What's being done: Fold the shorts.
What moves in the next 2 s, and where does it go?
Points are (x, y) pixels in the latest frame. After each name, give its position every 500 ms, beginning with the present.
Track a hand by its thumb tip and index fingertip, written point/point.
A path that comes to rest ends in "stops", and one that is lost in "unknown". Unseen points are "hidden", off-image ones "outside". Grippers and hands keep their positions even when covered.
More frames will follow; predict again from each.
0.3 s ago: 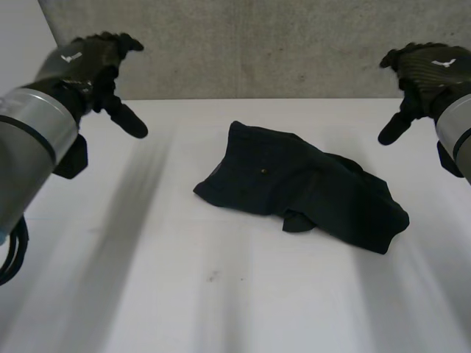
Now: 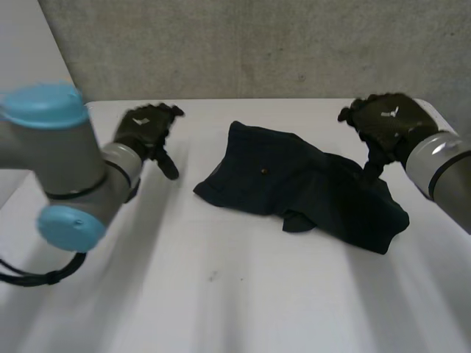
dark shorts: (301, 185) (302, 186) (246, 174) (207, 183) (274, 221)
left robot hand: (174, 176)/(182, 113) (188, 182)/(195, 155) (182, 137)/(189, 127) (223, 109)/(243, 85) (316, 178)/(355, 140)
right robot hand: (364, 181)/(340, 118) (362, 205)/(340, 141) (360, 219)/(341, 155) (373, 205)/(358, 139) (390, 183)/(382, 115)

